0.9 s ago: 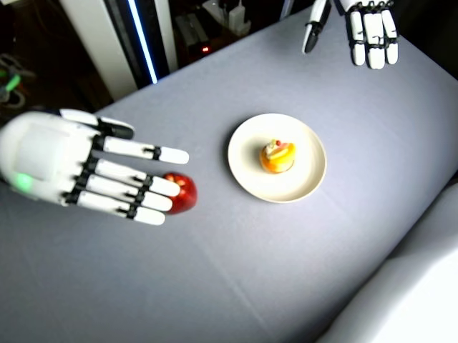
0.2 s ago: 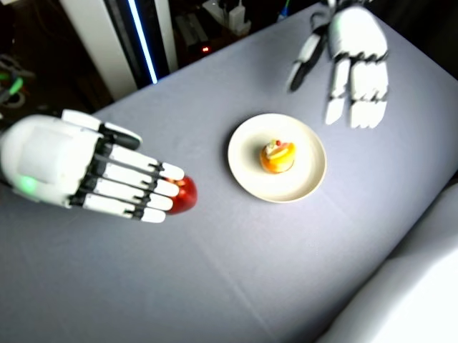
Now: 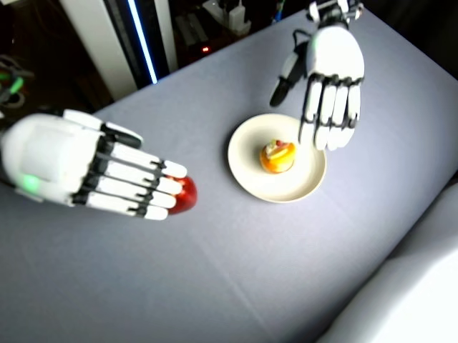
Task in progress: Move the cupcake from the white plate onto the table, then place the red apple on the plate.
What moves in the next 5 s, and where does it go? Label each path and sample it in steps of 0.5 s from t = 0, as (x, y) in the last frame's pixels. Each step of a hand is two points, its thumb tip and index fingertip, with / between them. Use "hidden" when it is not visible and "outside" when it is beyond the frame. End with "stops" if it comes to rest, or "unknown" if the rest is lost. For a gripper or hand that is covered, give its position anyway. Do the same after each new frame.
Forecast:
orange cupcake with fruit topping: (278, 156) (278, 156) (273, 156) (275, 150) (288, 133) (309, 110) (322, 96) stops
left white robot hand: (140, 144)/(186, 172) (148, 139)/(195, 166) (152, 141)/(198, 164) (151, 142)/(198, 165) (151, 143)/(197, 167) (150, 144)/(196, 168) (151, 148)/(200, 168) (156, 154)/(211, 168) (165, 164)/(225, 172) (167, 175)/(210, 189) (208, 149)/(249, 154)
right white robot hand: (273, 105)/(304, 146) (254, 129)/(274, 177) (271, 141)/(281, 179) (273, 136)/(281, 168) (285, 121)/(294, 149) (302, 101)/(316, 125) (312, 83)/(336, 103) (310, 70)/(350, 85) (309, 58)/(364, 65) (311, 53)/(369, 58) (310, 50)/(367, 55)

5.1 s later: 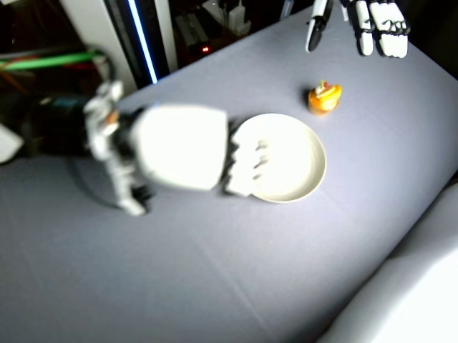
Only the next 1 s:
red apple: hidden (270, 146) (285, 151)
left white robot hand: (218, 143)/(260, 144) (266, 130)/(298, 127) (279, 126)/(329, 119)

